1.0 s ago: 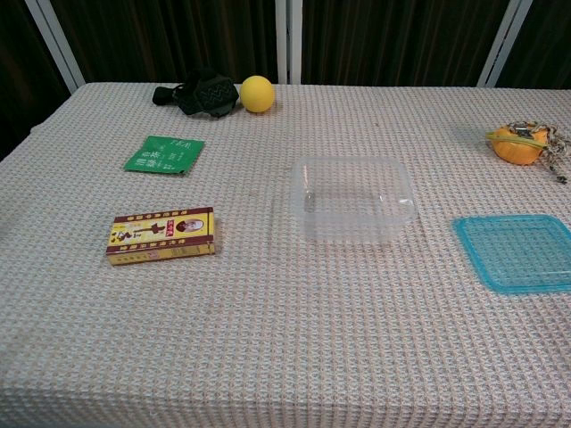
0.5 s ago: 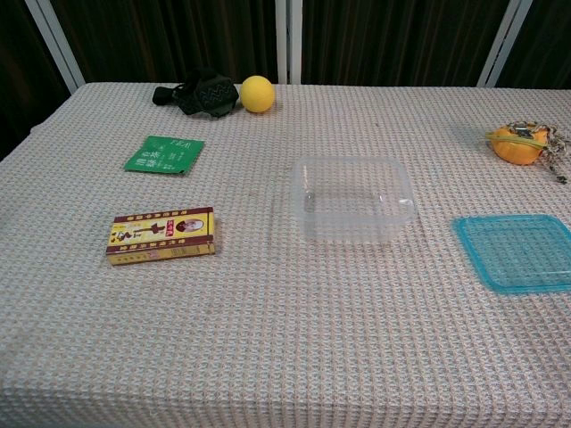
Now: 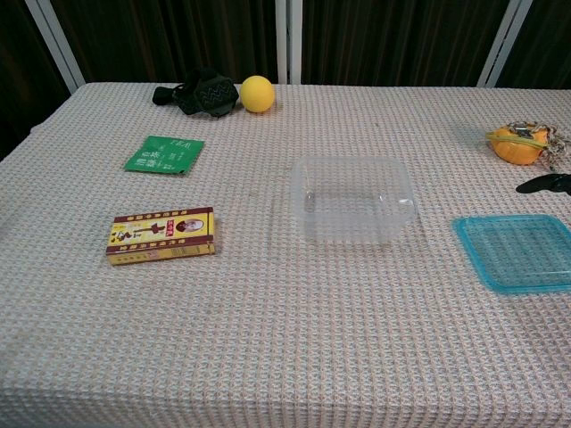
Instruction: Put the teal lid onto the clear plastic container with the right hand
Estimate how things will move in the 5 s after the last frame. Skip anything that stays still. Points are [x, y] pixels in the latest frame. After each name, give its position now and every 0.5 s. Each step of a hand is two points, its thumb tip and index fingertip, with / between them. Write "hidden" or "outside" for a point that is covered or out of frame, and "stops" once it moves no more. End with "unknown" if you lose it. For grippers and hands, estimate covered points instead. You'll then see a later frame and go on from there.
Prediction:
teal lid: [525, 252] [525, 252] [526, 250] [526, 227] [499, 169] [413, 173] [360, 176] [357, 183] stops
right hand: [569, 287]/[517, 190] [551, 293]/[486, 194] [545, 293]/[484, 199] [544, 272]/[491, 191] [519, 216]/[470, 138] [416, 212]/[384, 143] [357, 213]/[335, 148] [352, 221]/[332, 156] [352, 223]/[332, 158] [358, 227]/[336, 156] [356, 233]/[323, 142]

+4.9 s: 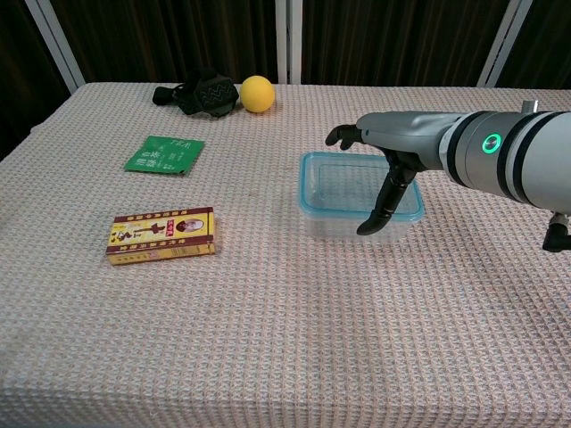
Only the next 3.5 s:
right hand: [359, 233]/[327, 144] [345, 235]/[303, 136] [332, 248]/[291, 155] [335, 243]/[291, 142] [360, 301]/[294, 183] [359, 309]/[296, 194] [382, 285]/[328, 171] [401, 268]/[355, 157]

